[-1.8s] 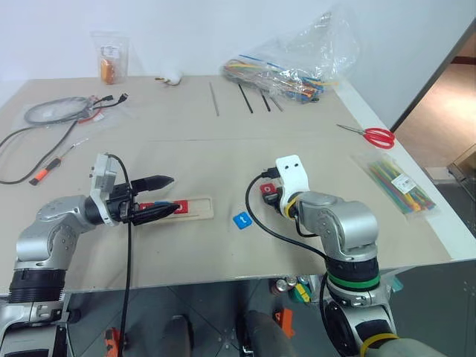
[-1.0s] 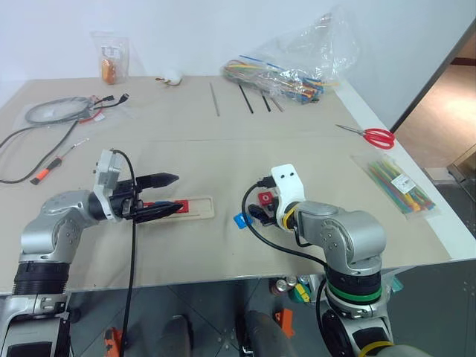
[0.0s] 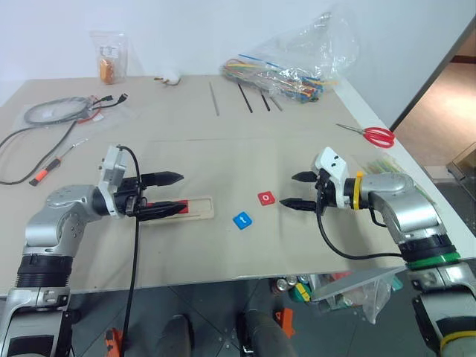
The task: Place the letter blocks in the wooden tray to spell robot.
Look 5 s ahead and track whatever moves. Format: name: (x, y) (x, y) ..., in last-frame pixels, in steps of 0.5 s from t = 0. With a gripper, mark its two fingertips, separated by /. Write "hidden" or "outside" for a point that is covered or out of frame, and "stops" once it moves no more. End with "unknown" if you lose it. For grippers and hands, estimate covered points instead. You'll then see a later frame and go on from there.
red letter o block: (266, 198) (266, 200) (265, 203) (259, 202) (237, 194) (212, 201) (201, 202) (196, 204) (193, 205) stops
left gripper: (184, 177)/(187, 205) (178, 177)/(182, 207) (170, 176)/(176, 206) (160, 178)/(165, 208) (144, 184)/(148, 214) (139, 192)/(145, 222) (140, 194)/(147, 224) (142, 193)/(149, 223) (145, 192)/(153, 222) (151, 191)/(158, 221) (173, 184)/(177, 216)
right gripper: (291, 177)/(279, 202) (277, 183)/(271, 205) (267, 193)/(264, 211) (258, 195)/(256, 210) (237, 187)/(235, 202) (212, 193)/(213, 208) (200, 194)/(201, 209) (194, 193)/(195, 211) (190, 191)/(190, 211) (198, 184)/(198, 205) (241, 184)/(239, 207)

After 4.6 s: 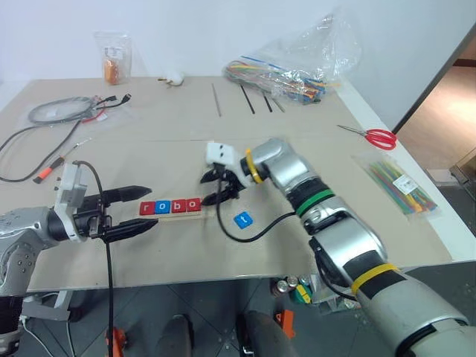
blue letter t block: (242, 219) (242, 219) (242, 219) (242, 219) (242, 219) (242, 219) (242, 219) (237, 224) (234, 208) (218, 177) (214, 199)
left gripper: (152, 190)/(159, 221) (178, 182)/(181, 215) (184, 179)/(185, 211) (185, 181)/(184, 212) (180, 184)/(180, 214) (176, 184)/(176, 215) (176, 184)/(177, 215) (176, 183)/(178, 214) (164, 191)/(167, 222) (155, 193)/(159, 223) (155, 194)/(160, 224)
right gripper: (200, 182)/(201, 204) (251, 184)/(249, 208) (260, 190)/(259, 213) (253, 202)/(255, 224) (240, 208)/(245, 232) (235, 208)/(239, 231) (236, 208)/(241, 231) (239, 216)/(241, 231) (238, 201)/(237, 215) (222, 169)/(221, 184) (217, 190)/(217, 205)

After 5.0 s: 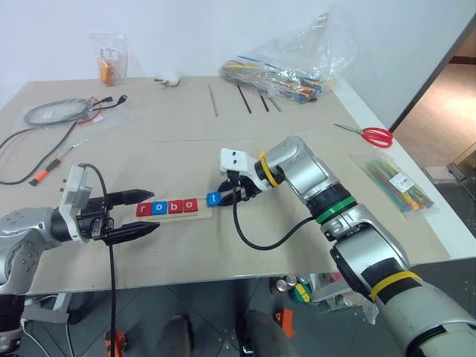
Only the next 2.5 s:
blue letter t block: (214, 199) (209, 204) (204, 205) (199, 205) stops
left gripper: (155, 194)/(160, 224) (153, 195)/(159, 226) (148, 198)/(155, 229) (144, 197)/(152, 228) stops
right gripper: (217, 190)/(217, 205) (212, 194)/(212, 210) (207, 195)/(208, 210) (202, 195)/(203, 210) (213, 184)/(213, 204) (225, 173)/(223, 198)

